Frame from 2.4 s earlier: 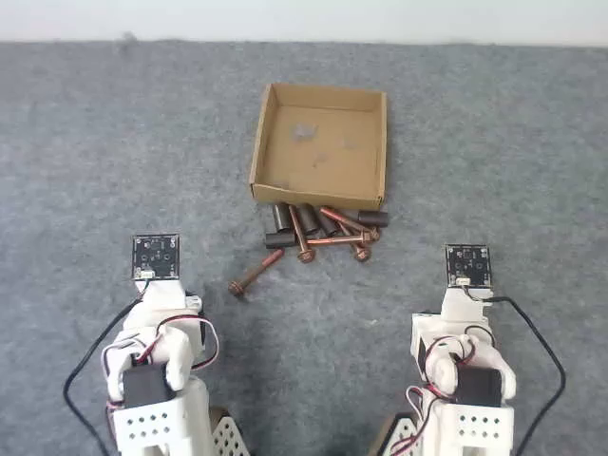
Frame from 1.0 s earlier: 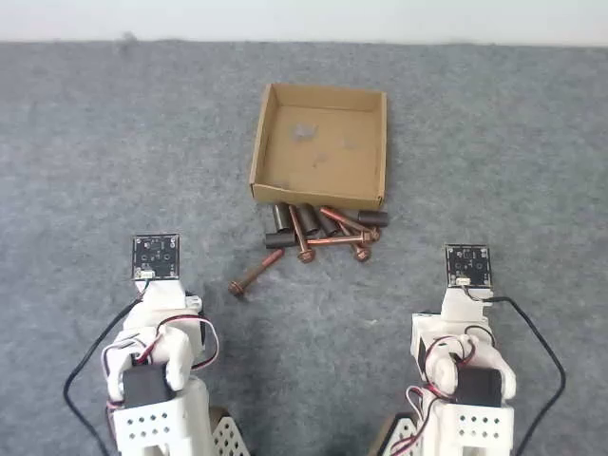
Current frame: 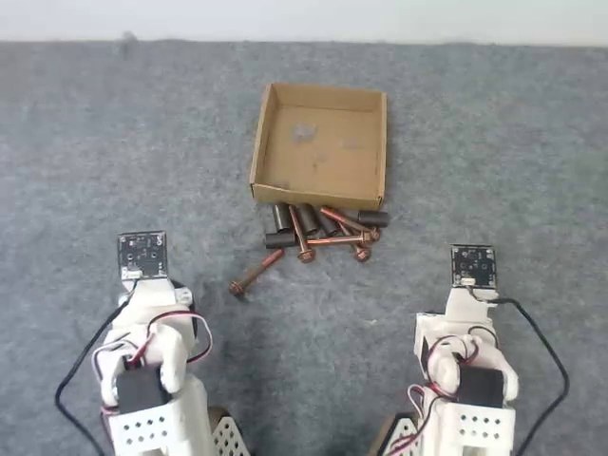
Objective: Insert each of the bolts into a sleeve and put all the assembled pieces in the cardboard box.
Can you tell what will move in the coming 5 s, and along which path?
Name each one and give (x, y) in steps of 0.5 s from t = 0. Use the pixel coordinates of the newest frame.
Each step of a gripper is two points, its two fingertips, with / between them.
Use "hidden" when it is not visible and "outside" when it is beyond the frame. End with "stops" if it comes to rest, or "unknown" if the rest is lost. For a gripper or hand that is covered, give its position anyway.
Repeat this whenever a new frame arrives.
left gripper: (163, 285)/(172, 284) (160, 252)/(168, 250) (150, 252)/(160, 250) (130, 252)/(140, 249) (110, 253)/(120, 249) (104, 254)/(114, 249) (101, 256)/(110, 250) (98, 254)/(108, 248) (94, 252)/(103, 246) (90, 253)/(100, 248) (87, 255)/(96, 250)
right gripper: (442, 316)/(451, 316) (448, 305)/(458, 306) (448, 304)/(458, 304) (449, 300)/(458, 300) (449, 295)/(459, 295) (416, 272)/(427, 270) (372, 259)/(382, 251) (320, 259)/(329, 241) (294, 258)/(303, 233) (288, 255)/(295, 230) (283, 253)/(288, 226)

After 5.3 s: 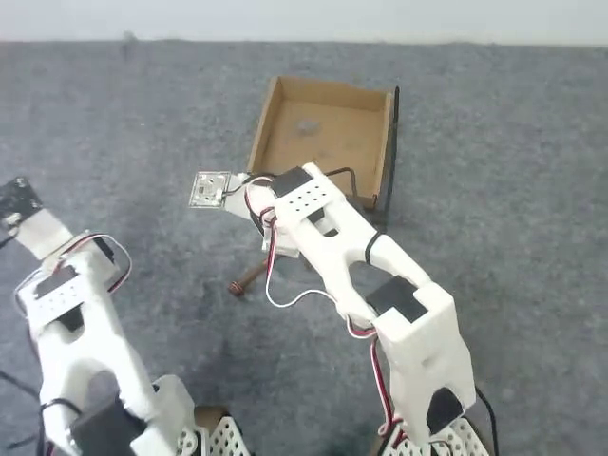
copper bolt: (256, 273) (257, 275) (257, 275) (257, 275) (257, 275) (257, 275) (257, 275) (256, 273) (251, 263) (247, 254) (242, 248)
copper bolt: hidden (306, 245) (313, 249) stops
left gripper: (85, 256)/(94, 251) (85, 256)/(94, 251) (85, 256)/(94, 251) (105, 253)/(121, 247) (130, 249)/(154, 243) (177, 256)/(205, 255) (240, 277)/(266, 284) (237, 276)/(257, 282) (234, 268)/(248, 268) (231, 259)/(240, 254) (227, 253)/(232, 244)
right gripper: (279, 252)/(283, 224) (285, 251)/(286, 233) (285, 241)/(289, 227) (339, 243)/(348, 233) (408, 248)/(420, 244) (448, 252)/(463, 251) stops

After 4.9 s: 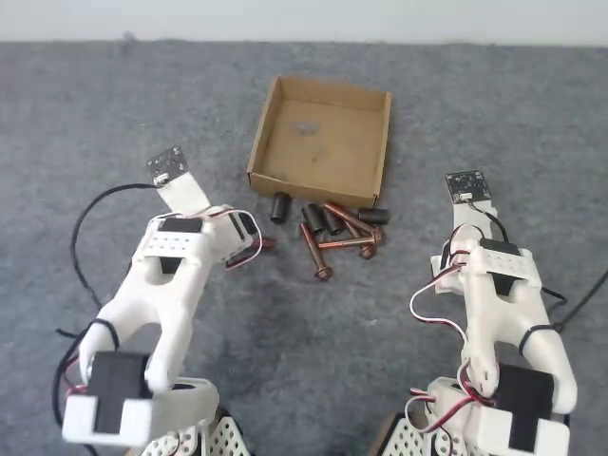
black sleeve: hidden hidden hidden hidden hidden hidden (376, 169) (354, 165) (361, 194) (350, 223) (335, 235)
copper bolt: (243, 246) (236, 254) (228, 262) (220, 270) (218, 270) (215, 268) (215, 261) (215, 261) (215, 261) hidden hidden
left gripper: (228, 253)/(233, 243) (223, 254)/(230, 247) (218, 255)/(227, 251) (213, 256)/(224, 255) (212, 255)/(223, 255) (211, 253)/(222, 253) (209, 246)/(220, 246) (209, 246)/(220, 246) (209, 246)/(220, 246) (213, 218)/(224, 218) (234, 189)/(245, 190)
right gripper: (447, 253)/(462, 252) (445, 253)/(460, 251) (444, 253)/(459, 251) (443, 254)/(458, 251) (447, 228)/(463, 227) (435, 200)/(451, 200) (366, 169)/(385, 164) (342, 163)/(365, 161) (349, 193)/(372, 189) (339, 225)/(361, 218) (324, 240)/(345, 230)

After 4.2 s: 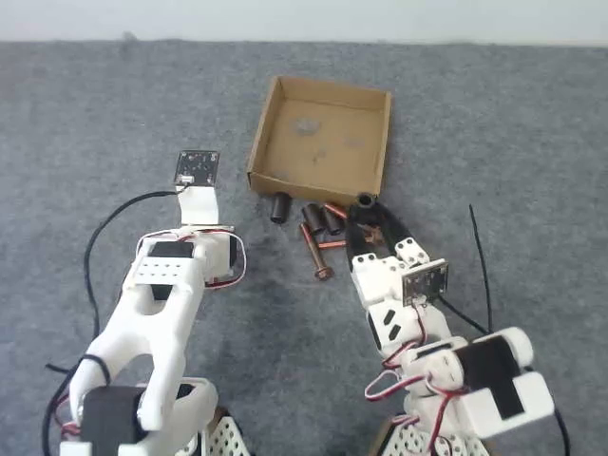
black sleeve: (366, 208) (340, 233) (331, 236) (322, 241) (315, 248) stops
copper bolt: (215, 261) hidden hidden (280, 182) (296, 196) (295, 203) (295, 203) (296, 206) (301, 211) (306, 217) (308, 230)
left gripper: (209, 246)/(220, 246) (216, 199)/(227, 199) (246, 182)/(257, 184) (274, 172)/(285, 175) (289, 191)/(302, 194) (287, 198)/(300, 200) (288, 198)/(301, 200) (290, 200)/(303, 203) (294, 206)/(308, 209) (299, 212)/(313, 215) (301, 227)/(316, 231)
right gripper: (353, 207)/(376, 202) (329, 237)/(351, 228) (320, 241)/(342, 231) (312, 246)/(333, 235) (305, 254)/(325, 243) stops

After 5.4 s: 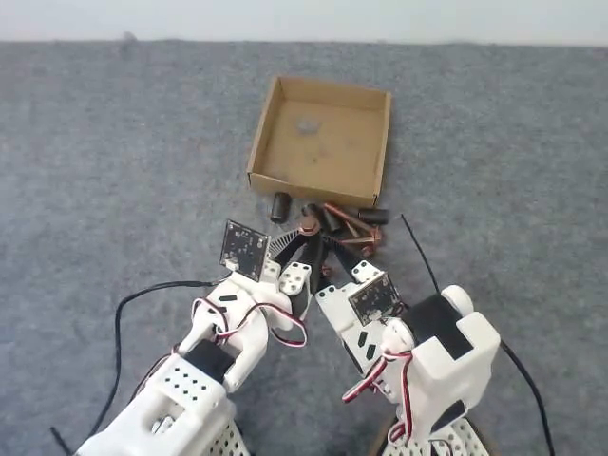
black sleeve: (316, 247) (325, 242) (332, 239) (332, 241) (340, 231) (349, 221) (343, 187) hidden hidden (342, 151) (337, 161)
copper bolt: (310, 233) (325, 238) (333, 236) (332, 237) (340, 227) (349, 217) (343, 182) (337, 156) (339, 152) (341, 151) (337, 160)
left gripper: (302, 231)/(317, 235) (304, 230)/(332, 241) (295, 221)/(332, 236) (228, 206)/(269, 206) (198, 217)/(224, 217) (168, 229)/(178, 229) (162, 230)/(169, 230) stops
right gripper: (306, 252)/(326, 239) (314, 247)/(335, 236) (321, 244)/(343, 234) (321, 245)/(343, 235) (329, 232)/(352, 223) (338, 218)/(361, 211) (332, 185)/(354, 178) (334, 162)/(348, 150) (341, 162)/(355, 148) (347, 165)/(366, 151) (363, 188)/(385, 179)

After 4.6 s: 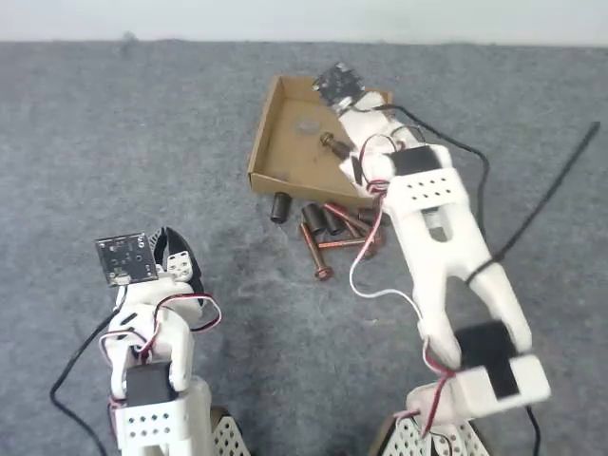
cardboard box: (322, 142) (322, 142) (322, 142) (322, 142) (322, 143) (322, 144) (326, 158) (330, 172) (334, 183) (338, 177) (338, 170)
black sleeve: (342, 151) (336, 163) (336, 162) hidden hidden hidden hidden hidden hidden hidden hidden
copper bolt: (342, 151) (335, 162) (335, 161) hidden hidden hidden hidden hidden hidden hidden hidden
black sleeve: (280, 207) (280, 207) (280, 207) (280, 208) (281, 210) (281, 212) (280, 225) (279, 238) (278, 248) stops
black sleeve: (313, 219) (313, 219) (313, 219) (313, 219) (313, 219) (313, 219) (312, 231) (311, 244) (310, 255) stops
black sleeve: (333, 220) (333, 220) (333, 220) (333, 220) (333, 220) (333, 220) (331, 235) (330, 249) (330, 260) stops
copper bolt: (316, 252) (316, 252) (316, 252) (316, 252) (316, 252) (316, 252) (310, 254) (303, 256) (297, 257) stops
copper bolt: (351, 242) (351, 242) (351, 242) (351, 242) (351, 242) (351, 242) (347, 255) (344, 268) (341, 278) stops
copper bolt: (353, 220) (353, 220) (353, 220) (353, 221) (353, 221) (353, 221) (354, 235) (355, 249) (356, 261) stops
copper bolt: (356, 236) (356, 236) (356, 236) (356, 236) (356, 236) (356, 236) hidden hidden hidden (351, 268) (352, 271)
left gripper: (161, 227)/(168, 227) (161, 227)/(168, 227) (165, 228)/(172, 228) (168, 228)/(175, 228) (172, 227)/(178, 227) stops
right gripper: (349, 166)/(369, 152) (367, 194)/(389, 185) (353, 185)/(373, 172) (342, 184)/(358, 167) (332, 187)/(344, 169) (323, 191)/(330, 171) (322, 197)/(331, 178) (322, 203)/(332, 185) (323, 211)/(336, 194) (331, 215)/(343, 197) (331, 214)/(341, 196)

